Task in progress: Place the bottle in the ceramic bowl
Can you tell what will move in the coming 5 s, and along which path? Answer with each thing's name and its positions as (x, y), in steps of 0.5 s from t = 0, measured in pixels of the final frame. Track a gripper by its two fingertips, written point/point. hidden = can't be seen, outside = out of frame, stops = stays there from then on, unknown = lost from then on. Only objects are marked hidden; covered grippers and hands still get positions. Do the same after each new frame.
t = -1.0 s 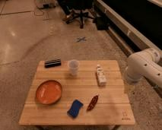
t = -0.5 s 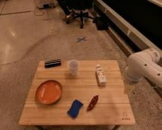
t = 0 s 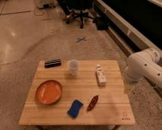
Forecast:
robot's right gripper: (124, 92)/(120, 77) (124, 92)/(120, 77) (116, 87)/(110, 73) (108, 82)/(99, 70) (107, 78)/(96, 69) (106, 75)/(94, 70) (105, 73)/(93, 69) (106, 73)/(94, 69) (106, 75)/(94, 71) (104, 77)/(95, 74) (101, 76)/(99, 75)

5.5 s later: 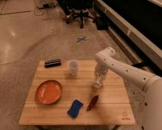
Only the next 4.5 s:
white plastic bottle: (99, 79) (89, 83) (79, 87) (69, 91) (69, 91) (63, 89) (57, 88) (49, 87) (48, 88) (46, 90)
robot's right gripper: (97, 77)/(96, 76) (89, 82)/(88, 82) (78, 86)/(77, 85) (69, 88)/(68, 87) (69, 88)/(68, 87) (65, 86)/(64, 86) (57, 84)/(56, 83) (48, 85)/(47, 84) (52, 87)/(41, 83) (54, 89)/(37, 83)

